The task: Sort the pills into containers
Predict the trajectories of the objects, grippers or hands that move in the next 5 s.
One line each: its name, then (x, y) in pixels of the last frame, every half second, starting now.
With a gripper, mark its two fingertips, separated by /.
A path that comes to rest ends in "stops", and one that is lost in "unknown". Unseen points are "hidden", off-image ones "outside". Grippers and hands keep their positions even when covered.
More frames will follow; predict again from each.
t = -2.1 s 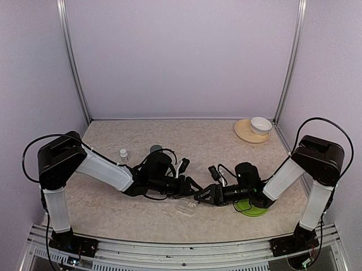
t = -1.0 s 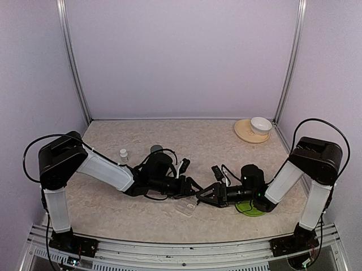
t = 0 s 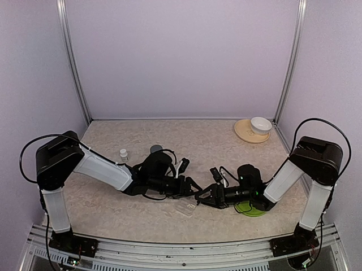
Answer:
clear plastic pill organizer: (189, 203) (189, 203) (189, 203) (189, 203) (183, 198) (183, 198) (183, 199) (183, 199) (184, 200) (186, 201) (187, 201)
robot's left gripper: (194, 193)/(202, 192) (193, 194)/(201, 192) (194, 193)/(202, 192) (193, 193)/(202, 192) (187, 187)/(197, 185) (185, 190)/(195, 188) (185, 189)/(195, 188) (187, 188)/(196, 187) (187, 190)/(197, 188) (188, 192)/(197, 191) (191, 195)/(200, 194)
robot's right gripper: (195, 198)/(201, 202) (193, 198)/(199, 203) (194, 197)/(199, 202) (195, 197)/(200, 202) (189, 192)/(193, 197) (193, 191)/(199, 196) (189, 194)/(195, 200) (188, 192)/(192, 197) (189, 189)/(192, 194) (193, 187)/(195, 191) (195, 190)/(198, 193)

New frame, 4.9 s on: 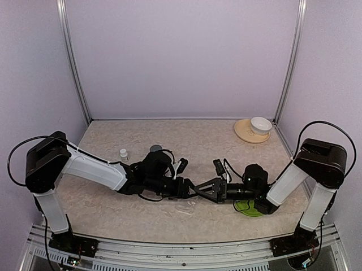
robot's right gripper: (194, 189)/(198, 193) (196, 191)/(202, 195) (195, 195)/(202, 200) (193, 194)/(200, 199) (194, 192)/(199, 198) (198, 192)/(203, 197) (198, 191)/(203, 196) (196, 191)/(202, 198) (193, 189)/(199, 196) (192, 188)/(199, 196) (198, 189)/(202, 194)

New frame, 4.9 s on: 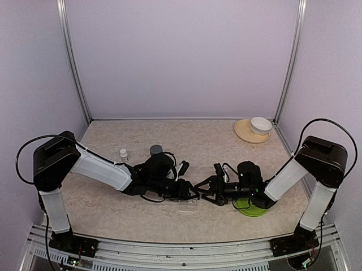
robot's left gripper: (191, 196)/(199, 196) (192, 197)/(199, 197) (192, 198)/(199, 197) (192, 198)/(199, 197) (188, 193)/(197, 192) (181, 188)/(190, 188) (176, 191)/(185, 191) (174, 195)/(184, 196) (177, 195)/(185, 196) (176, 194)/(184, 194) (174, 190)/(185, 191)
robot's right gripper: (195, 188)/(202, 196) (199, 195)/(201, 196) (199, 196)/(199, 196) (197, 194)/(197, 194) (197, 194)/(197, 194) (196, 194)/(196, 194) (196, 194)/(196, 194) (196, 194)/(196, 194) (194, 194)/(194, 194) (193, 194)/(193, 194) (194, 190)/(199, 190)

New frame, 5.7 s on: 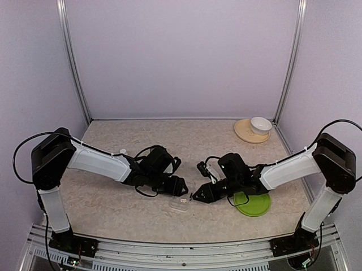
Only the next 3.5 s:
clear plastic pill organizer: (182, 198) (188, 198) (187, 194) (183, 190) (180, 184) (183, 169) (185, 163) (186, 163)
robot's left gripper: (175, 190)/(188, 192) (189, 186)/(201, 188) (180, 159)/(198, 160) (162, 156)/(181, 157) (150, 154)/(169, 154) (144, 162)/(164, 162) (139, 159)/(159, 158) (115, 142)/(135, 139)
robot's right gripper: (193, 197)/(197, 196) (197, 200)/(202, 197) (195, 208)/(207, 199) (189, 202)/(202, 194) (179, 193)/(199, 184) (183, 174)/(203, 170) (186, 171)/(206, 166) (214, 148)/(234, 142)

